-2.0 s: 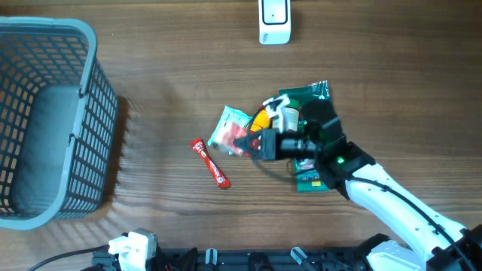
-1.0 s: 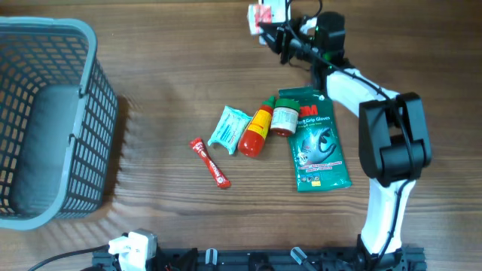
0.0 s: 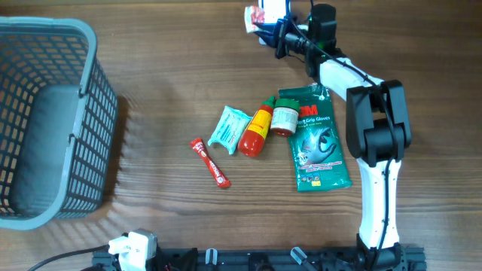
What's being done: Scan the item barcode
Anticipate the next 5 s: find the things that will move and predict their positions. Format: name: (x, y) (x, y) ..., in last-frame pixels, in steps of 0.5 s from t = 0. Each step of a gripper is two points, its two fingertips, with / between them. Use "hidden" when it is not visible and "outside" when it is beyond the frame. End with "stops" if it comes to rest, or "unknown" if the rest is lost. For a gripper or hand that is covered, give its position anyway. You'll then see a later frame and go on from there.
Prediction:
small red and white packet: (255, 19) (282, 12) (315, 10) hidden hidden hidden hidden hidden hidden hidden hidden
small jar with green lid: (285, 117) (285, 117) (285, 117) (285, 117) (285, 117) (285, 117) (285, 117) (283, 115) (280, 111) (276, 108) (280, 64)
green 3M gloves pack: (314, 138) (314, 138) (314, 138) (314, 138) (314, 138) (314, 138) (314, 138) (317, 139) (321, 141) (326, 142) (326, 142)
robot's right gripper: (255, 27)/(254, 29) (269, 25)/(269, 28) (358, 20)/(358, 22) outside outside (441, 49)/(444, 87) (280, 83)/(314, 96) (279, 118)/(304, 120) (273, 124)/(295, 125) (264, 106)/(286, 105) (264, 47)/(287, 47)

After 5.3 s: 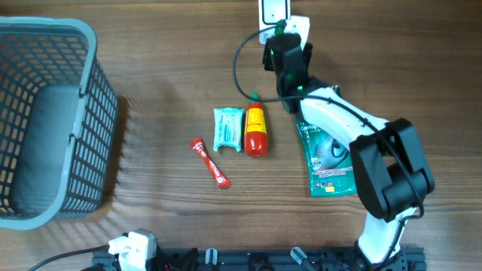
small jar with green lid: (282, 38) (282, 63) (274, 75) (269, 78) (272, 72) (271, 69) (291, 80) hidden (299, 105) stops
green 3M gloves pack: (326, 142) (326, 142) (326, 142) (326, 142) (326, 142) (326, 142) (336, 160) (343, 171) stops
robot's right gripper: (274, 39)/(297, 42) (276, 63)/(298, 65) (253, 80)/(283, 79) (247, 64)/(284, 64) (259, 58)/(292, 56) (263, 64)/(283, 62) (295, 86)/(314, 97) (274, 98)/(299, 123) (276, 91)/(310, 73) (275, 99)/(300, 80) (285, 102)/(304, 91)

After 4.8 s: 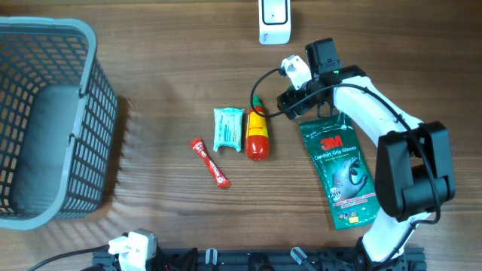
small jar with green lid: (299, 105) (298, 104) (300, 105) (300, 105) (299, 108) (297, 113) (296, 116) (295, 119) (293, 129) (251, 168) (231, 181)
robot's right gripper: (281, 107)/(302, 91) (290, 94)/(311, 101) (292, 87)/(322, 107) (291, 86)/(326, 82) (275, 99)/(308, 89) (278, 102)/(311, 101) (282, 106)/(306, 107) (284, 114)/(306, 115) (278, 112)/(303, 116) (236, 164)/(260, 166) (215, 175)/(240, 176)

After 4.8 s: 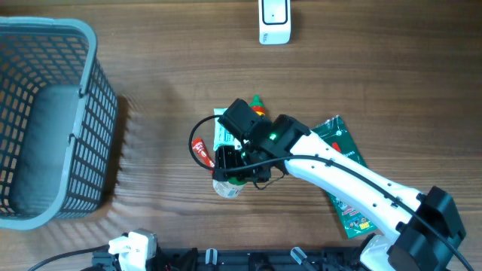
small jar with green lid: (231, 181) (231, 181) (238, 178) (260, 158) (273, 93) (272, 26) (271, 9) hidden hidden hidden hidden
robot's right gripper: (215, 176)/(240, 176) (215, 175)/(240, 176) (221, 177)/(247, 178) (248, 138)/(269, 149) (257, 97)/(278, 101) (262, 18)/(286, 16) (260, 6)/(283, 3) (324, 1)/(348, 4) outside outside outside

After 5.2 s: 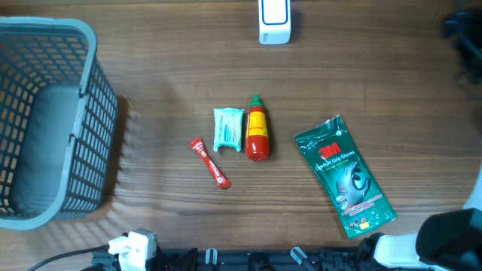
red sauce bottle with yellow label: (257, 129) (258, 130) (260, 131) (261, 131) (267, 123) (253, 114) (261, 137) (270, 168) (278, 126) (285, 65) (292, 12)
robot's right gripper: (430, 20)/(451, 51) (246, 114)/(277, 121) (243, 147)/(273, 147) (256, 149)/(276, 150) (259, 146)/(279, 144) (250, 140)/(266, 131) (263, 168)/(274, 151) (277, 211)/(283, 189) (273, 142)/(291, 127) (286, 68)/(309, 60) (299, 25)/(315, 12)

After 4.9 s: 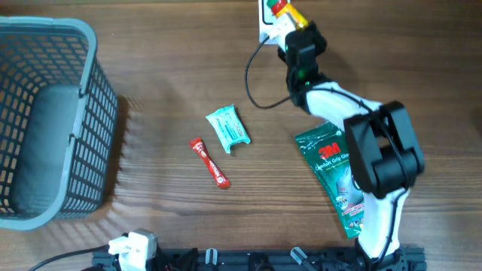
red sauce bottle with yellow label: (291, 16) (300, 2) (341, 12) (464, 58) (478, 92) (480, 90) stops
green 3M gloves pack: (345, 176) (345, 176) (345, 176) (345, 176) (345, 176) (345, 176) (345, 176) (345, 176) (341, 170) (335, 160) (328, 150)
robot's right gripper: (294, 36)/(311, 24) (297, 20)/(309, 4) (354, 27)/(370, 14) (453, 87)/(478, 89) (450, 65)/outside (392, 35)/(423, 62) (292, 145)/(326, 152) (321, 152)/(323, 153) (315, 136)/(320, 138) (282, 99)/(292, 102) (305, 143)/(338, 139)

